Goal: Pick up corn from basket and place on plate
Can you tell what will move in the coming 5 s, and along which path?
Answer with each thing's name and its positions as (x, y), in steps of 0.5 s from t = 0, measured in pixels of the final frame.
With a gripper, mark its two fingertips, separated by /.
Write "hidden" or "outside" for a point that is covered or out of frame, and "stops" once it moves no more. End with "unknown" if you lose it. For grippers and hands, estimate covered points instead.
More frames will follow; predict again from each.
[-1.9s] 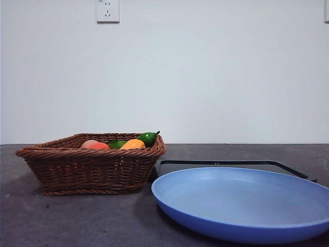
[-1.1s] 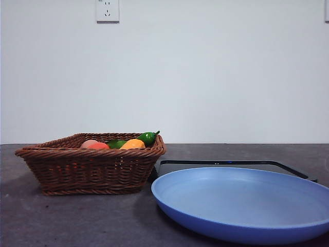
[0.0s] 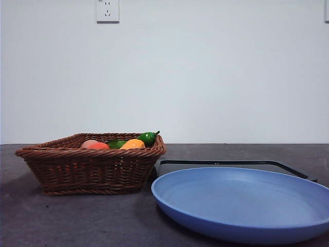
blue plate: (245, 204) (245, 204) (245, 204) (244, 205) (249, 186) (265, 120) (273, 80) (273, 77) (273, 77) (273, 77) (268, 92)
orange-yellow corn cob: (130, 149) (130, 149) (130, 149) (130, 149) (130, 149) (130, 149) (130, 149) (130, 149) (130, 149) (131, 150) (127, 108)
left black gripper: outside outside outside outside outside (47, 82)/(80, 51) (96, 128)/(130, 112) (110, 153)/(143, 143) (111, 156)/(144, 150) (113, 157)/(140, 153) (111, 113)/(138, 106)
right black gripper: outside outside (307, 113)/(328, 123) (304, 168)/(316, 176) (308, 175)/(315, 181) (323, 102)/(326, 109) outside outside outside outside (325, 78)/(328, 85)

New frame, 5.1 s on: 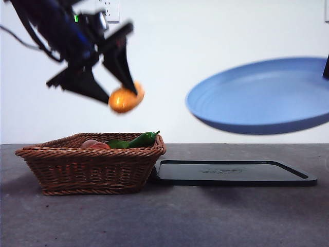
blue plate: (266, 96) (219, 114) (220, 119) (219, 126) (221, 145) (220, 162) stops
orange-yellow corn cob: (126, 97) (185, 81) (201, 105) (207, 116) (210, 137) (207, 153) stops
left black gripper: (110, 102)/(137, 94) (166, 91)/(197, 75) (180, 105)/(214, 86) (187, 70)/(218, 40) outside outside outside (143, 4)/(163, 0) (138, 7)/(154, 0) (136, 9)/(152, 0) outside
right black gripper: (325, 78)/(328, 85) (269, 114)/(275, 118) (270, 116)/(276, 120) (267, 124)/(272, 127) (262, 145)/(267, 148) (264, 149)/(272, 154) (274, 76)/(289, 90) (283, 22)/(296, 34) (297, 54)/(304, 59) (293, 51)/(300, 57) (293, 51)/(300, 57)

